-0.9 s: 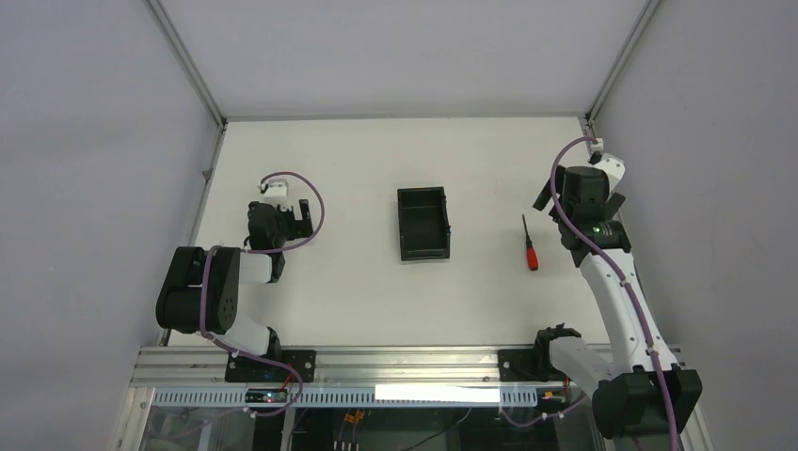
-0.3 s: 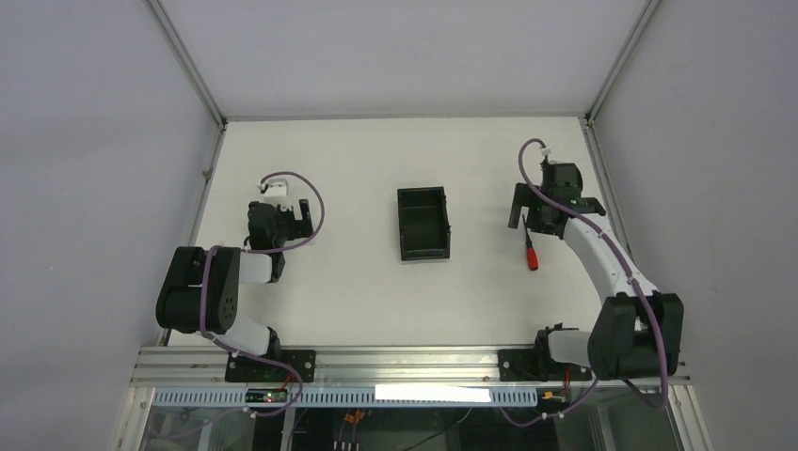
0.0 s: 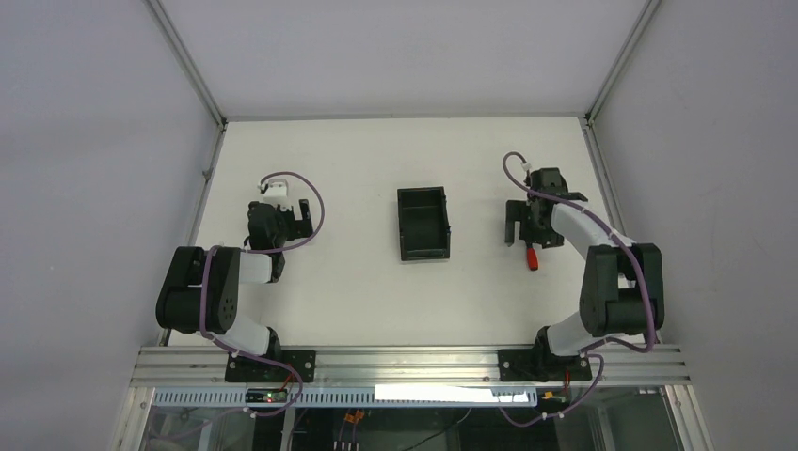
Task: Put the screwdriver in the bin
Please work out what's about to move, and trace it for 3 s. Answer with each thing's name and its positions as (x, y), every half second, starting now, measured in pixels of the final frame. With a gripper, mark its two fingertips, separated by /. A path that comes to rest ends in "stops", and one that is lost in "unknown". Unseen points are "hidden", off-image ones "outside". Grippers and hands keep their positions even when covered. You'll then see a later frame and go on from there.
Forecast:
red-handled screwdriver: (529, 245) (529, 243) (485, 205) (441, 198) (425, 222) (425, 230) (425, 230)
right gripper: (509, 243)/(546, 244) (523, 246)/(536, 246) (483, 214)/(491, 212) (440, 206)/(448, 203) (421, 225)/(434, 220) (417, 228)/(437, 222) (501, 201)/(537, 209)

